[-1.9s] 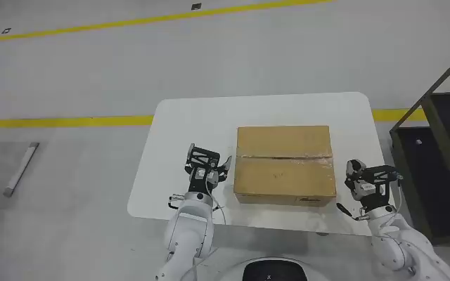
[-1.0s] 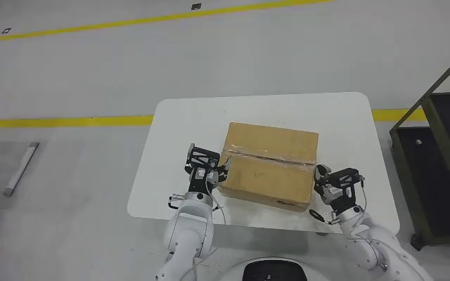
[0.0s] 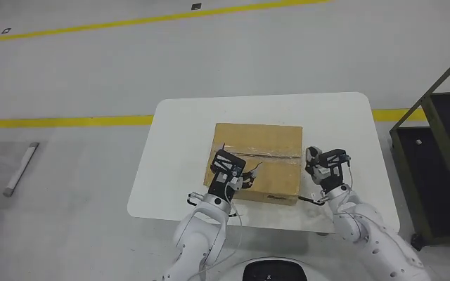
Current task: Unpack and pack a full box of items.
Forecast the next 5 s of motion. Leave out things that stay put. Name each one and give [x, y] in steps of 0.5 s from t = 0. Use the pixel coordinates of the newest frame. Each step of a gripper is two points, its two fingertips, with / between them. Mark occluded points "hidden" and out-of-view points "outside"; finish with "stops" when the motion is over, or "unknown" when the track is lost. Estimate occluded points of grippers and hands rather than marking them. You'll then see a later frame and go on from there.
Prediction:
robot's left gripper: [219, 144]/[264, 166] [255, 140]/[290, 175] [280, 142]/[309, 181] [277, 143]/[302, 182] [272, 142]/[291, 175] [277, 143]/[287, 160] [281, 150]/[281, 150] [270, 135]/[290, 168] [276, 134]/[298, 172] [277, 140]/[289, 164] [279, 143]/[287, 159]
robot's right gripper: [305, 148]/[305, 148] [349, 150]/[349, 149] [376, 158]/[376, 158] [372, 158]/[372, 158] [371, 156]/[372, 156] [375, 152]/[376, 152] [371, 152]/[371, 152] [368, 154]/[369, 154] [372, 156]/[372, 156] stops

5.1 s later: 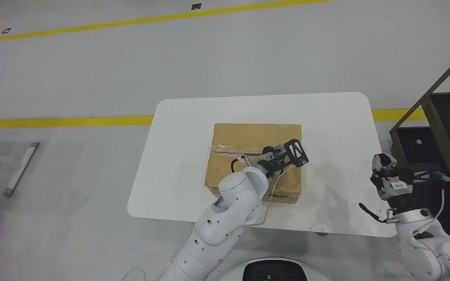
strip of clear packing tape: [256, 152] [256, 152] [250, 151] [236, 149] [207, 146] [185, 148] [175, 151] [178, 153] [190, 154] stops
robot's left gripper: [280, 145]/[286, 157] [280, 146]/[285, 156] [282, 150]/[282, 151] [257, 135]/[257, 135] [183, 135]/[184, 135] [152, 140]/[152, 141] [138, 143]/[145, 148] [94, 145]/[134, 163] [137, 124]/[175, 147] [230, 123]/[263, 154] [237, 124]/[269, 157]
robot's right gripper: [373, 154]/[374, 154] [373, 154]/[374, 154] [374, 153]/[374, 153] [369, 151]/[369, 151] [354, 151]/[354, 151] [350, 153]/[350, 153] [351, 154]/[351, 154] [352, 154]/[352, 154] [358, 151]/[358, 151] [364, 159]/[365, 159] [363, 162]/[363, 162]

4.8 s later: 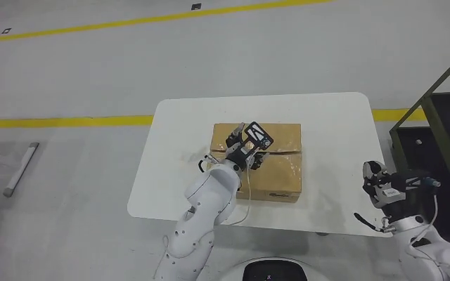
cardboard box: [255, 162] [255, 162] [255, 162] [255, 162] [257, 160] [258, 160] [259, 160] [260, 159] [260, 155] stops
robot's left gripper: [237, 124]/[269, 157] [242, 130]/[271, 164] [245, 131]/[272, 165] [242, 128]/[263, 162] [249, 121]/[265, 148] [267, 139]/[268, 139] [260, 123]/[269, 140] [242, 89]/[260, 123] [244, 89]/[263, 122] [212, 95]/[246, 121] [185, 119]/[224, 142]
robot's right gripper: [363, 162]/[363, 162] [361, 161]/[361, 160] [363, 160]/[364, 160] [362, 158]/[363, 158] [366, 157]/[367, 157] [362, 161]/[363, 161] [368, 159]/[369, 159] [377, 161]/[378, 161] [377, 160]/[378, 160] [344, 161]/[344, 161] [334, 164]/[334, 164]

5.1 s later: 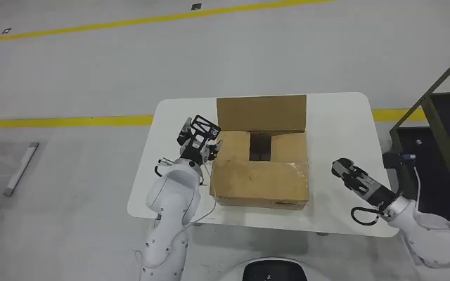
cardboard box: [260, 154] [260, 154] [260, 154] [260, 154] [259, 159] [259, 159] [259, 159] [259, 161] [259, 162] [258, 164] [256, 166]
robot's left gripper: [184, 121]/[224, 144] [185, 121]/[224, 144] [185, 121]/[224, 144] [188, 118]/[227, 143] [188, 117]/[226, 143] [189, 117]/[227, 143] [188, 118]/[227, 143] [191, 122]/[230, 147] [219, 132]/[251, 163] [232, 141]/[256, 176] [224, 145]/[243, 179]
robot's right gripper: [331, 163]/[332, 162] [295, 166]/[304, 161] [293, 168]/[300, 162] [295, 191]/[298, 178] [297, 227]/[297, 208] [355, 188]/[348, 161] [294, 180]/[300, 169] [281, 217]/[281, 217] [293, 211]/[293, 211] [332, 170]/[332, 170] [314, 173]/[314, 173]

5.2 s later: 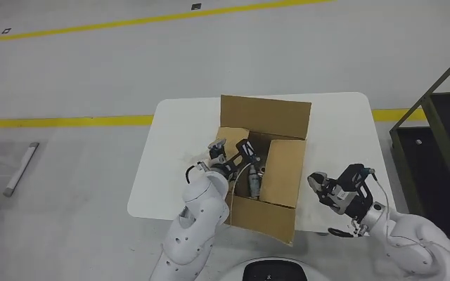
cardboard box: [255, 167] [251, 167] [248, 166] stops
strip of clear packing tape: [194, 157] hidden hidden hidden [184, 154] stops
robot's left gripper: [216, 138]/[237, 172] [188, 117]/[213, 150] [176, 119]/[197, 150] [176, 123]/[200, 153] [224, 118]/[262, 147] [251, 148]/[286, 170] [249, 159]/[283, 173] [249, 176]/[281, 177] [256, 182]/[284, 178] [266, 181]/[294, 178] [280, 170]/[307, 167]
robot's right gripper: [306, 178]/[306, 177] [307, 177]/[307, 176] [308, 176]/[308, 176] [312, 174]/[312, 174] [347, 162]/[348, 162] [351, 169]/[351, 169] [334, 177]/[334, 177] [317, 186]/[318, 186] [307, 186]/[307, 186] [294, 171]/[295, 171] [308, 147]/[313, 145]

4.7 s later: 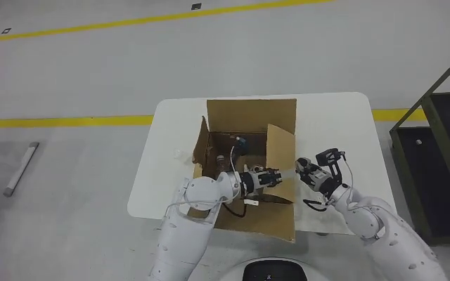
cardboard box: [245, 167] [245, 167] [252, 167] [254, 167] [255, 168] [261, 168] stops
robot's left gripper: [271, 176]/[297, 172] [292, 165]/[320, 165] [313, 169]/[346, 180] [314, 176]/[348, 191] [308, 170]/[342, 185] [233, 152]/[267, 166] [201, 147]/[237, 157] [189, 151]/[225, 159] [226, 133]/[265, 148] [253, 160]/[289, 182] [245, 161]/[279, 184]
robot's right gripper: [293, 162]/[294, 162] [326, 144]/[344, 141] [356, 139]/[380, 142] [328, 137]/[340, 137] [322, 149]/[322, 149] [327, 149]/[328, 149] [332, 149]/[332, 149] [335, 153]/[335, 153] [349, 134]/[375, 130] [364, 147]/[408, 130] [369, 140]/[371, 139]

